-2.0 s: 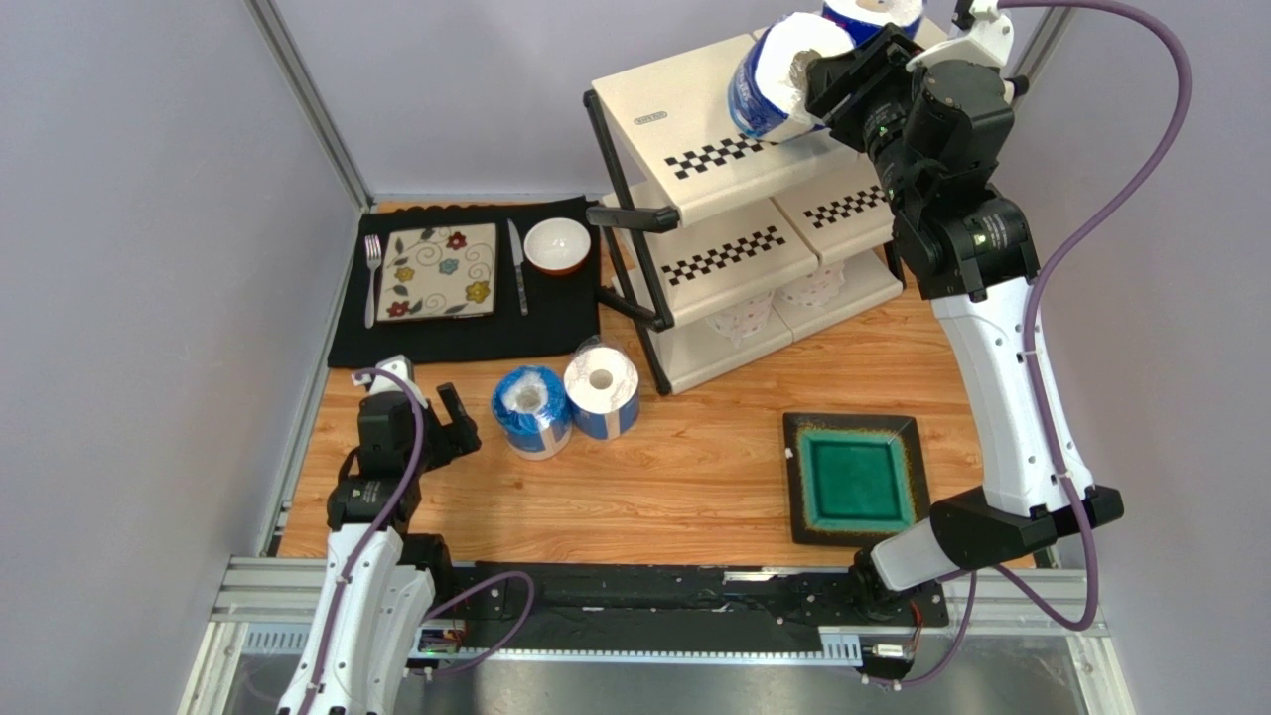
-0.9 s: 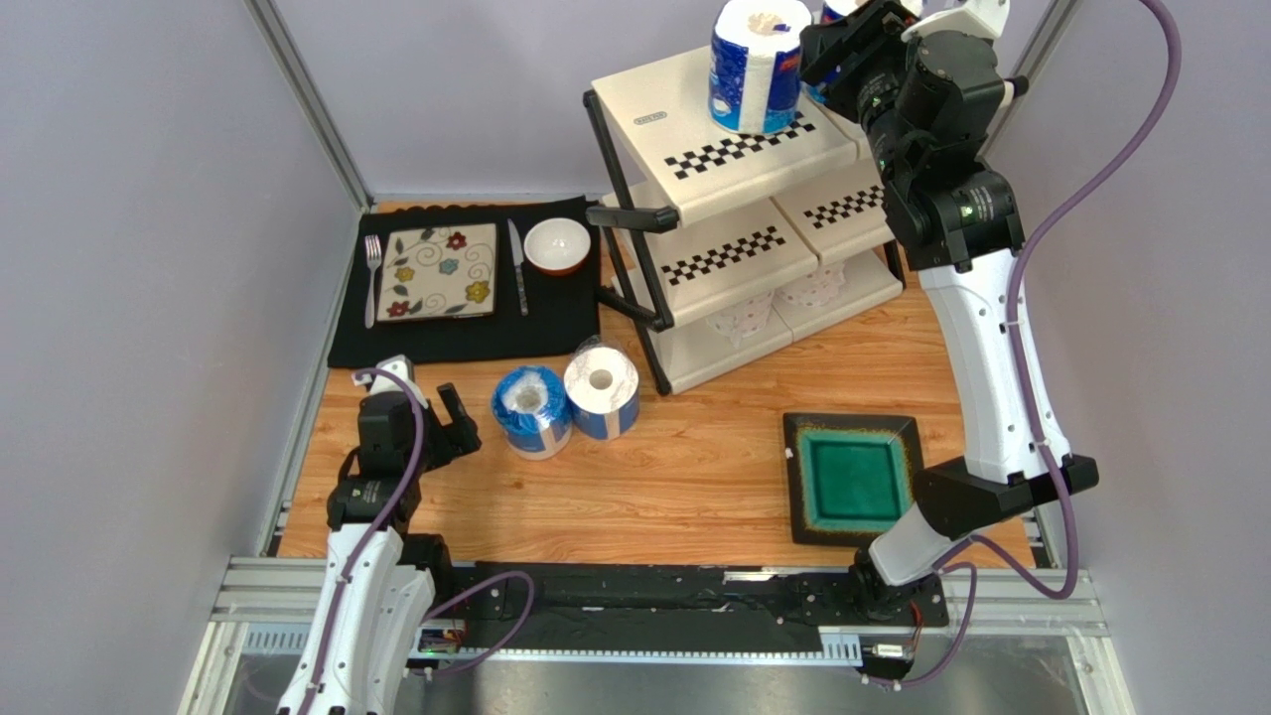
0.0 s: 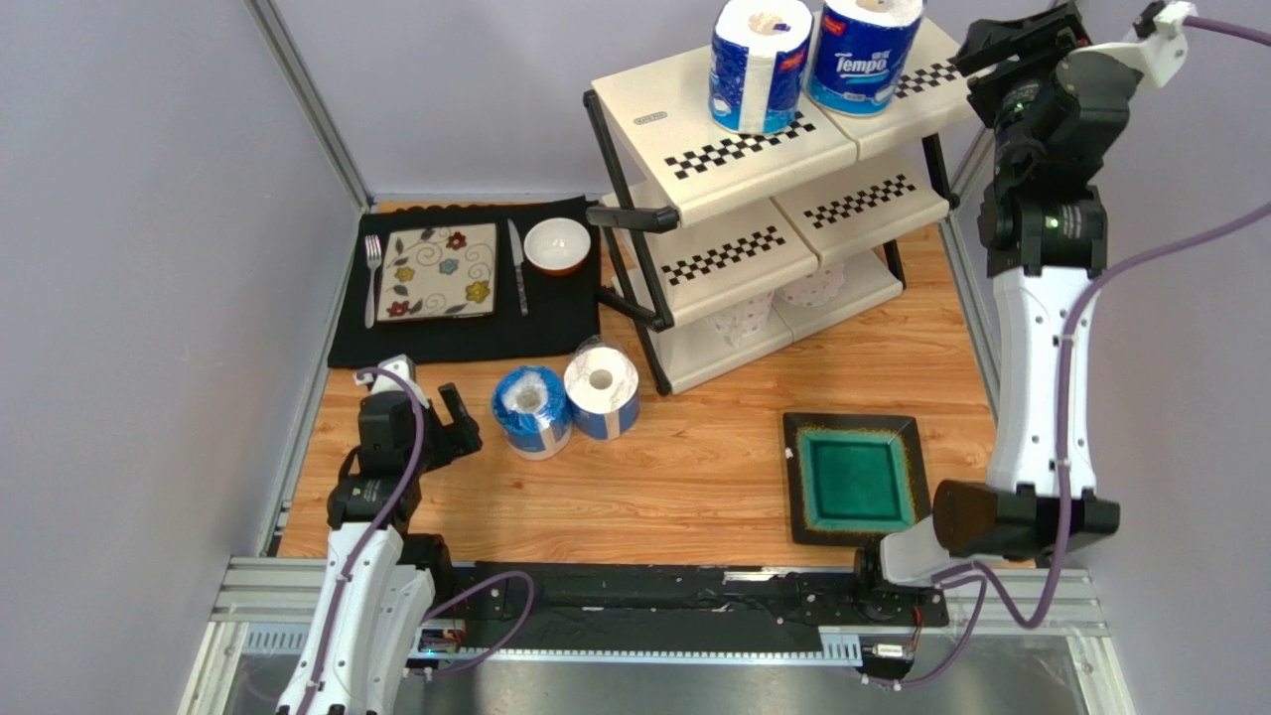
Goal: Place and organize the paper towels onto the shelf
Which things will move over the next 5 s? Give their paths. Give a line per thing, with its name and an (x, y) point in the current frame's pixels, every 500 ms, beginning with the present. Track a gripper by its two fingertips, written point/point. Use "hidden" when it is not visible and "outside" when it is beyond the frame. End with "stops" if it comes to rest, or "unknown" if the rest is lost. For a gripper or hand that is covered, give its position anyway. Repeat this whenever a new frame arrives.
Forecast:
robot's right gripper: (980, 25)/(1004, 61) (933, 18)/(960, 50) (912, 20)/(939, 50) (906, 23)/(933, 51) (954, 59)/(980, 95) (993, 166)/(1007, 204) (888, 286)/(904, 323) (877, 314)/(887, 352) (869, 290)/(874, 322) (881, 256)/(879, 285) (886, 231)/(883, 258)

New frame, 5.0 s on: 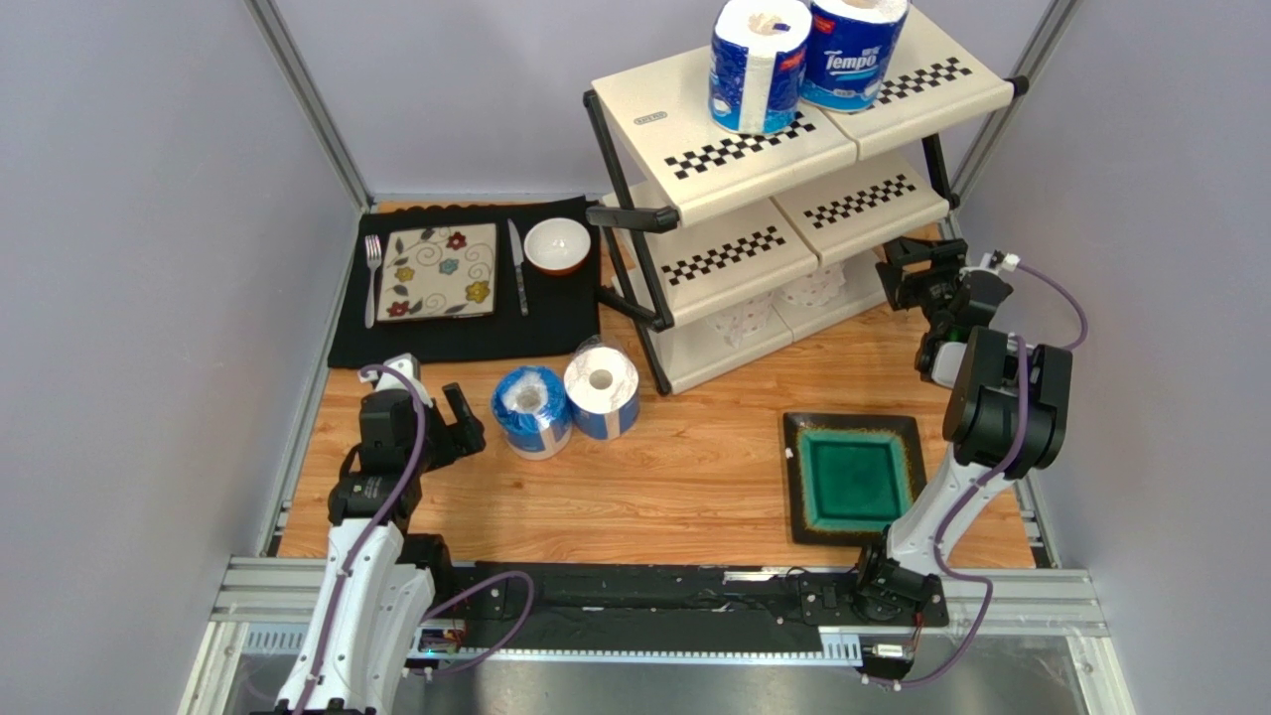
robot's right gripper: (886, 232)/(883, 260) (871, 227)/(868, 254) (852, 215)/(850, 242) (841, 213)/(840, 239) (838, 221)/(838, 247) (872, 242)/(869, 271) (849, 273)/(853, 301) (787, 322)/(794, 351) (729, 330)/(732, 357) (699, 318)/(700, 345) (697, 297)/(697, 324)

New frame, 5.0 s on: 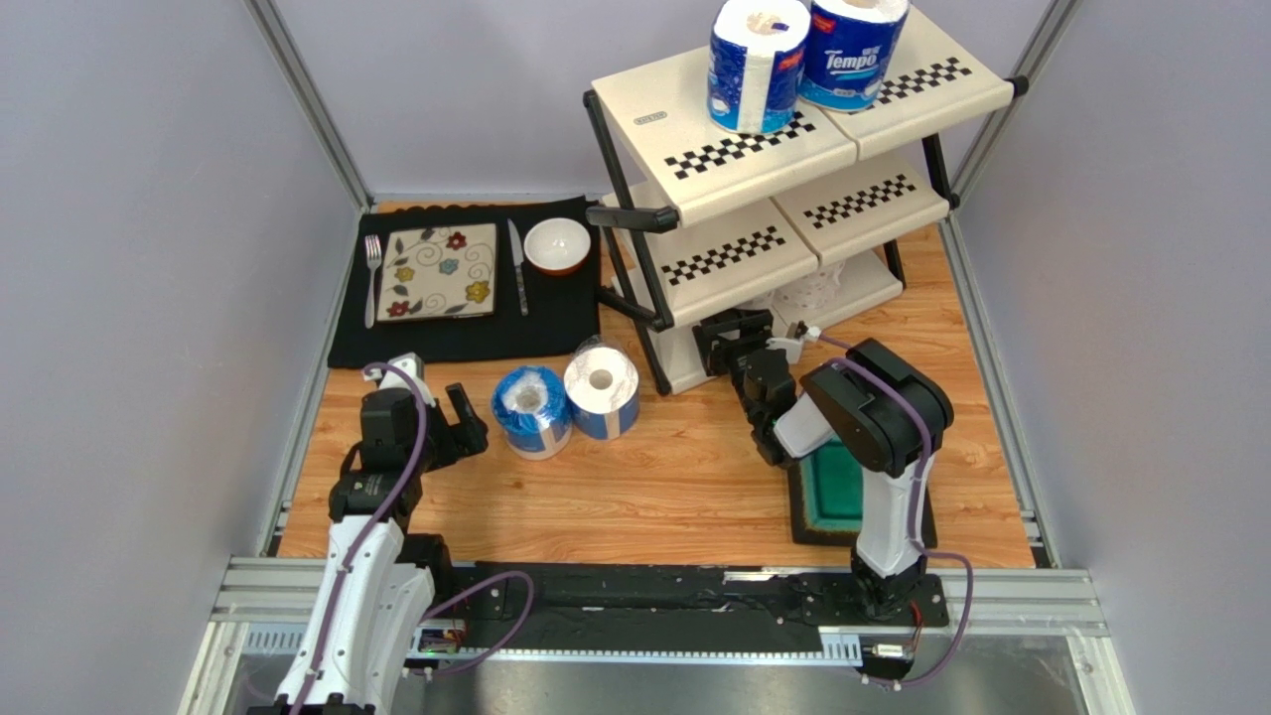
robot's right gripper: (697, 297)/(697, 324) (708, 288)/(707, 314) (726, 283)/(724, 309) (730, 281)/(729, 308) (717, 299)/(719, 326) (702, 330)/(721, 349) (696, 371)/(741, 387) (655, 399)/(709, 406) (604, 370)/(656, 392) (605, 369)/(653, 398) (612, 379)/(653, 405)

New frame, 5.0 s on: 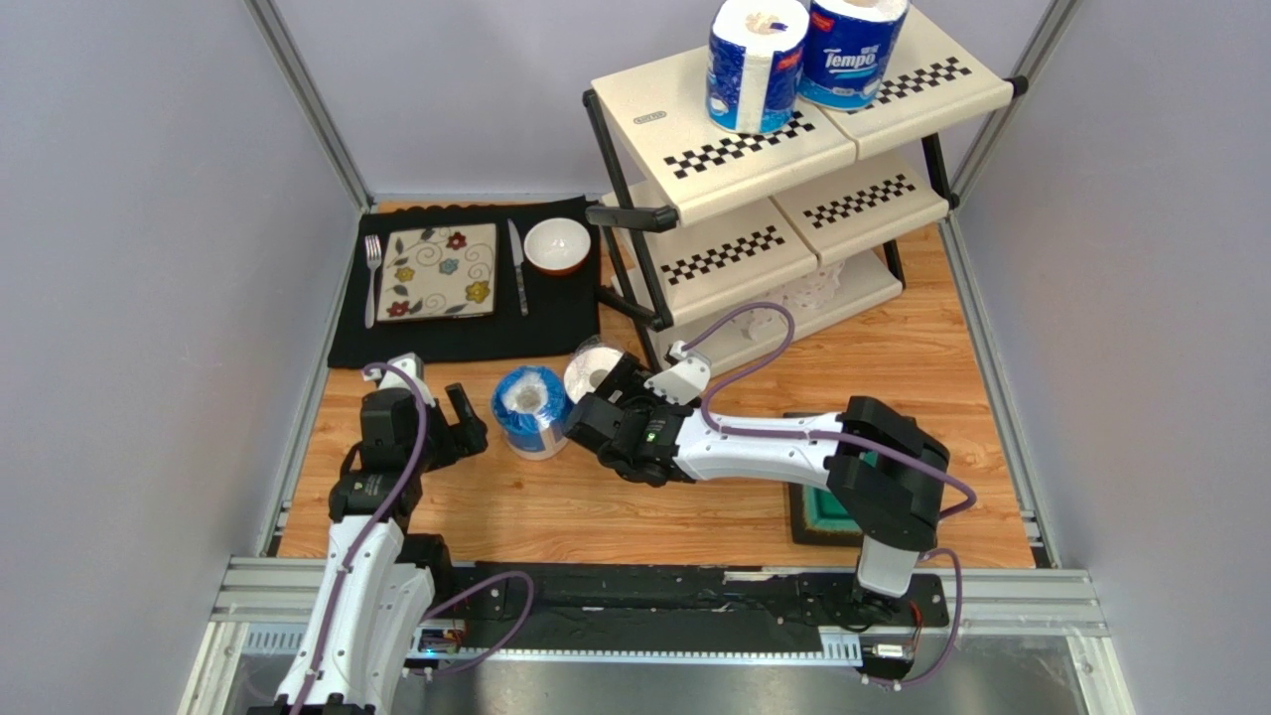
white paper roll with blue band: (602, 389) (602, 389) (602, 391) (644, 422) (699, 434) (786, 370) (848, 290) (826, 258) (819, 220) (827, 203) (828, 195)
robot's right gripper: (612, 379)/(653, 405) (608, 381)/(650, 406) (619, 385)/(636, 396) (661, 412)/(680, 421) (720, 428)/(740, 434) (814, 360)/(834, 371) (877, 284)/(894, 300) (860, 246)/(875, 263) (855, 197)/(869, 214) (863, 183)/(877, 200) (862, 175)/(876, 191)

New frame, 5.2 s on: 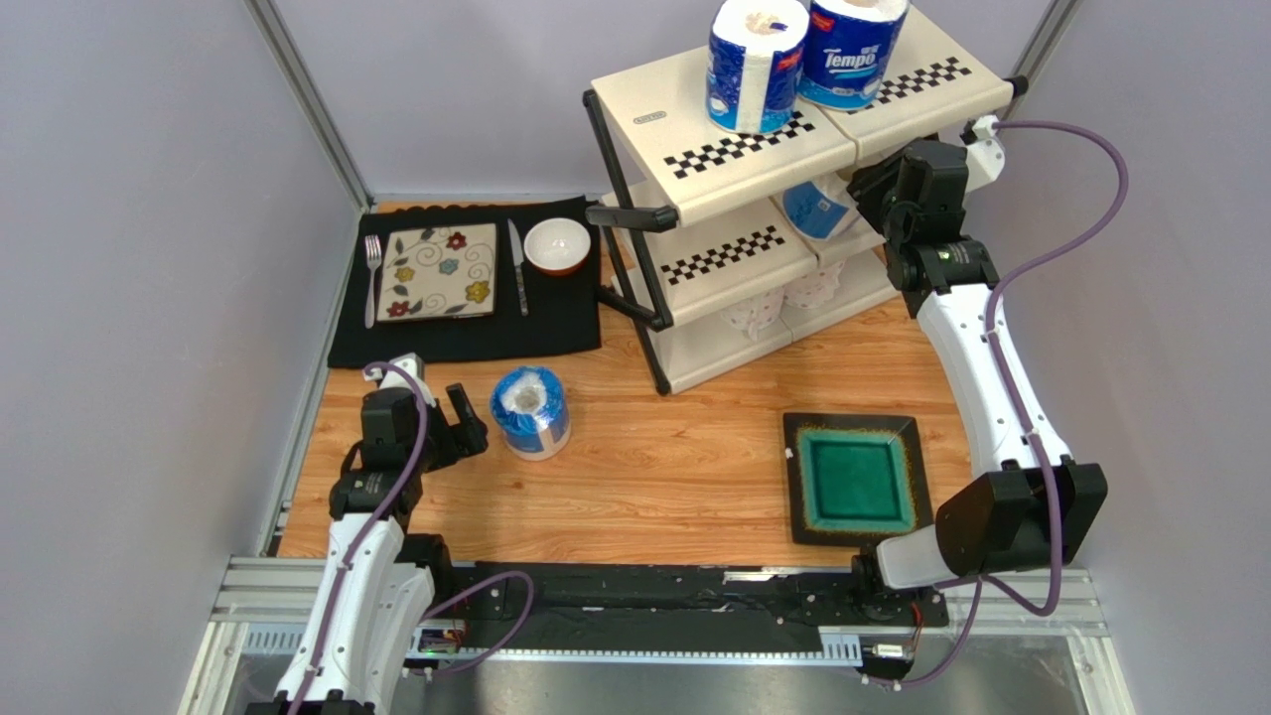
light blue wrapped paper roll: (530, 411) (530, 411) (530, 411) (530, 411) (530, 411) (530, 411) (530, 411) (530, 411) (532, 411) (552, 431) (635, 440)
robot's right gripper: (863, 175)/(878, 191) (861, 163)/(887, 197) (885, 194)/(906, 230) (722, 366)/(755, 381) (567, 411)/(616, 412) (514, 412)/(564, 409) (520, 405)/(569, 403) (531, 389)/(578, 390) (533, 399)/(573, 400) (561, 411)/(585, 411) (642, 446)/(668, 443)

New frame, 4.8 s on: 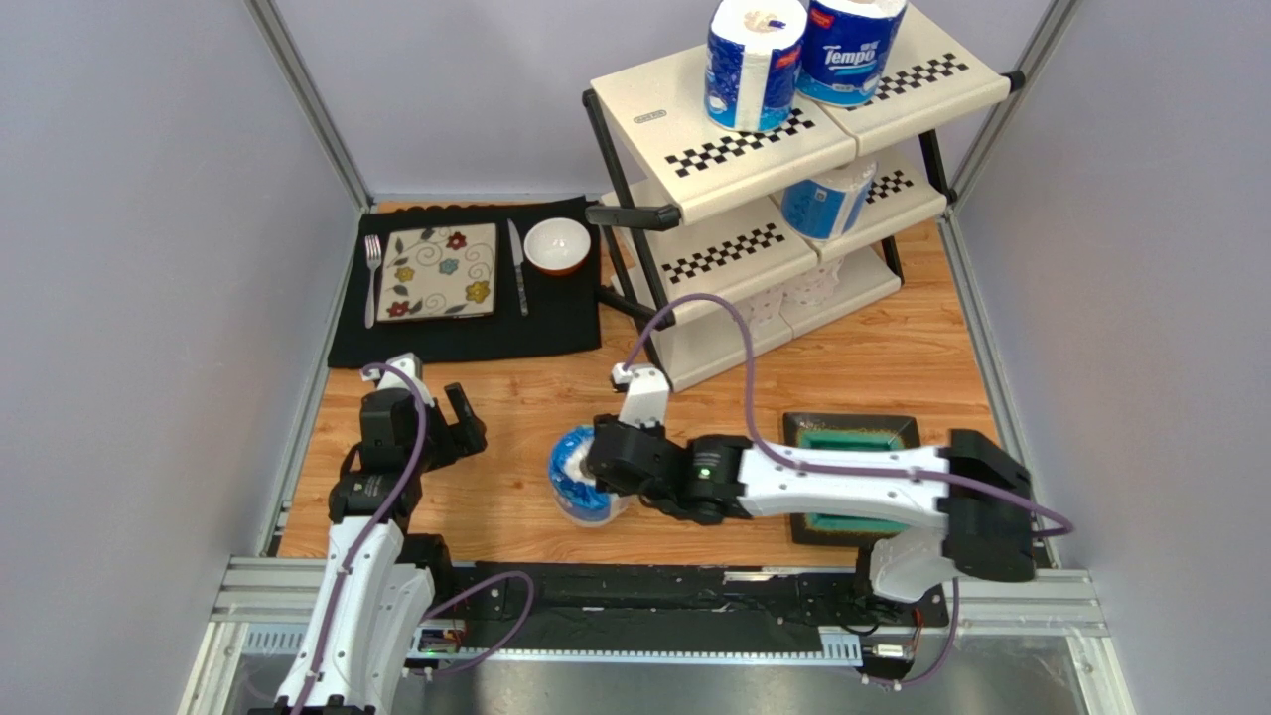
light blue wrapped paper roll: (590, 475) (737, 360) (790, 299) (769, 258) (759, 219) (759, 222) (762, 226) (769, 230) (769, 230) (765, 223) (759, 214)
robot's right gripper: (598, 459)/(624, 455) (759, 350)/(786, 356) (805, 292)/(832, 303) (788, 252)/(812, 264) (779, 208)/(803, 220) (784, 210)/(807, 223) (782, 203)/(816, 222) (797, 191)/(832, 214) (779, 263)/(812, 277) (756, 255)/(790, 267) (749, 232)/(781, 245)

